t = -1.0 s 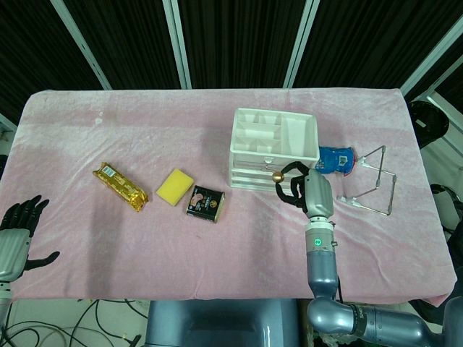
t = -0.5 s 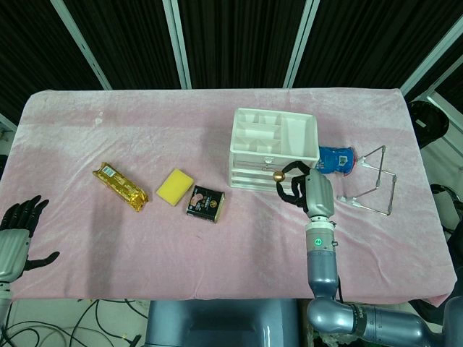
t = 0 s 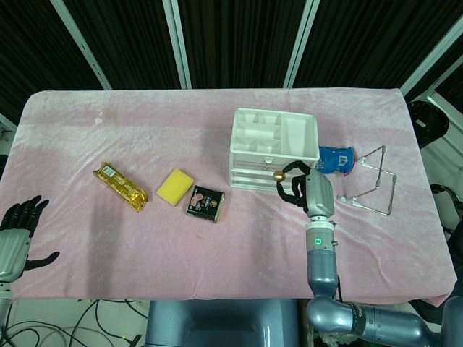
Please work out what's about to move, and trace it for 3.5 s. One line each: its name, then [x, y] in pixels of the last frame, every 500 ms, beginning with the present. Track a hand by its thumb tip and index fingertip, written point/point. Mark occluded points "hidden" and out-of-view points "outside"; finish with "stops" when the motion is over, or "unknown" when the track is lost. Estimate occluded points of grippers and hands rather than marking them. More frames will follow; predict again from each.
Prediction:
gold bell on a string: [279, 176] [280, 176] [284, 179] [286, 188] [281, 192] [257, 184] [269, 187] [268, 187]
right hand: [279, 182]/[284, 171] [279, 183]/[285, 171] [283, 185]/[288, 174] [285, 194]/[290, 184] [286, 203]/[293, 187] [285, 216]/[300, 180] [323, 238]/[335, 193] [367, 257]/[374, 207]

